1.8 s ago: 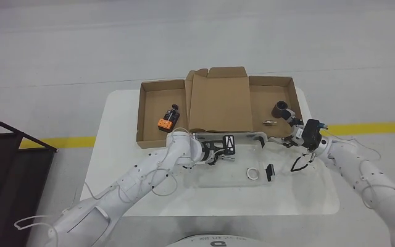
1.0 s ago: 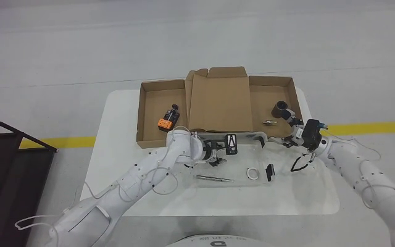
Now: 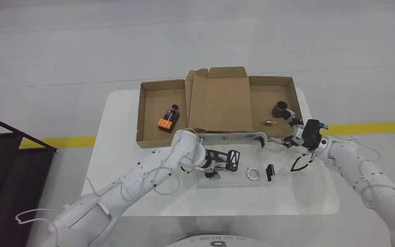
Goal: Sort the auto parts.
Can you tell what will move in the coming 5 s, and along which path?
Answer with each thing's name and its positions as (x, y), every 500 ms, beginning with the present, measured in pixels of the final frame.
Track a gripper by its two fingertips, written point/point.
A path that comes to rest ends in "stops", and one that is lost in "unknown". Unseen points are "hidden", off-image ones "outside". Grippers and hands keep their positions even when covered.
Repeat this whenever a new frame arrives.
silver metal rod: (215, 172) hidden (226, 155) (221, 143) (190, 119) (168, 109) (163, 108) (159, 110) (158, 115) (155, 114) (158, 116)
robot's left gripper: (223, 159)/(219, 179) (221, 164)/(220, 168) (227, 160)/(227, 160) (229, 142)/(229, 143) (193, 114)/(193, 114) (168, 103)/(168, 104) (165, 102)/(165, 103) (159, 105)/(160, 105) (152, 103)/(173, 110) stops
robot's right gripper: (268, 139)/(283, 109) (268, 139)/(283, 109) (268, 139)/(283, 109) (268, 139)/(283, 109) (268, 139)/(283, 109) (268, 139)/(283, 109) (268, 139)/(283, 109) (268, 139)/(283, 109) (268, 139)/(283, 109) (262, 144)/(275, 111) (255, 170)/(259, 130)

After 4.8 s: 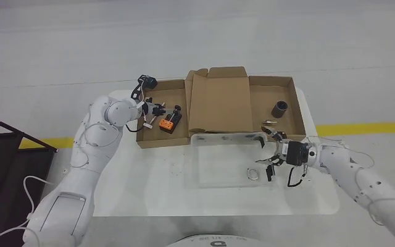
silver metal rod: (157, 115) (160, 117) (164, 119) stops
white ring: (252, 174) (253, 178) (254, 182) (254, 182) (254, 182) (254, 182) (253, 179) (251, 175) (249, 169) (246, 166) (250, 166)
clear plastic bin: (230, 160) (231, 163) (233, 167) stops
robot's right gripper: (256, 164)/(262, 125) (246, 177)/(244, 137) (248, 190)/(239, 151) (247, 183)/(239, 144) (248, 180)/(241, 146) (252, 184)/(243, 150) (253, 180)/(246, 151) (250, 176)/(245, 151) (247, 172)/(245, 158) (240, 162)/(240, 162) (240, 158)/(240, 157)

